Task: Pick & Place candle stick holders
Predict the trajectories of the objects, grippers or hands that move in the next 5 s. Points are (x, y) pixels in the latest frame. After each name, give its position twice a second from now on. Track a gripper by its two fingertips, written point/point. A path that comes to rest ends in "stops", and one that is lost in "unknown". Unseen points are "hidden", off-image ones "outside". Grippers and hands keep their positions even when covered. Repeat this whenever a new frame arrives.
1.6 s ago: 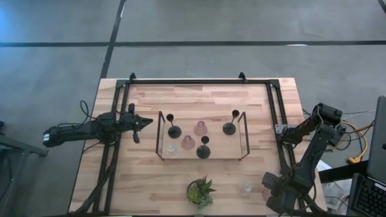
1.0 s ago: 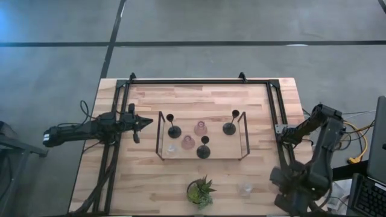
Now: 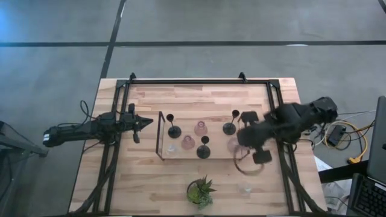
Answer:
pink glass candle holder: (235, 145) hidden hidden (220, 130) (220, 132) (219, 135) (218, 137) (217, 138) stops
robot's right gripper: (244, 144)/(244, 143) (234, 130)/(234, 129) (224, 126)/(224, 125) (222, 126)/(221, 125) (224, 129)/(223, 128) (223, 131)/(223, 131) (221, 133)/(221, 133) (221, 135)/(221, 135) stops

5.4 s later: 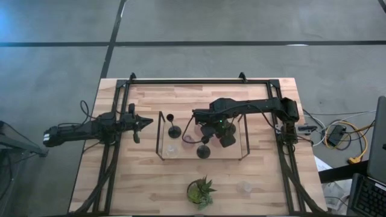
robot's right gripper: (218, 136)/(217, 134) (217, 136)/(216, 134) (216, 136)/(214, 133) (216, 134)/(213, 129) (227, 135)/(225, 129) (241, 162)/(240, 156) (249, 180)/(249, 175) (246, 185)/(247, 181) (250, 186)/(251, 181) (247, 188)/(247, 185) (239, 179)/(239, 178)

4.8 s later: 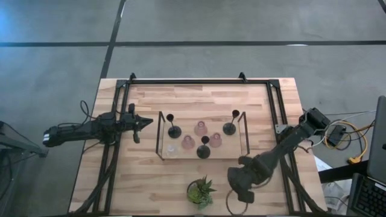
robot's right gripper: (240, 186)/(240, 185) (233, 169)/(233, 168) (231, 158)/(231, 157) (229, 149)/(229, 149) (231, 146)/(231, 146) (234, 146)/(234, 146) (234, 146)/(234, 146) (234, 147)/(234, 144) (233, 146)/(233, 142) (233, 147)/(234, 141) (234, 145)/(234, 139)

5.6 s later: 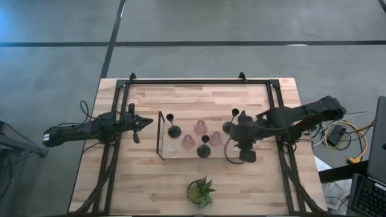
robot's right gripper: (235, 145)/(235, 142) (252, 147)/(252, 146) (262, 133)/(262, 133) (260, 123)/(260, 123) (250, 126)/(250, 125) (246, 130)/(246, 130) stops

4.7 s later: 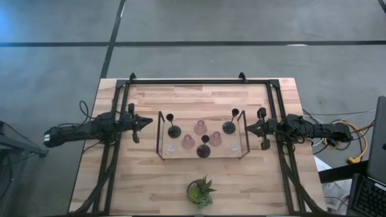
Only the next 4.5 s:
robot's left gripper: (153, 120)/(153, 121) (151, 131)/(151, 132) stops

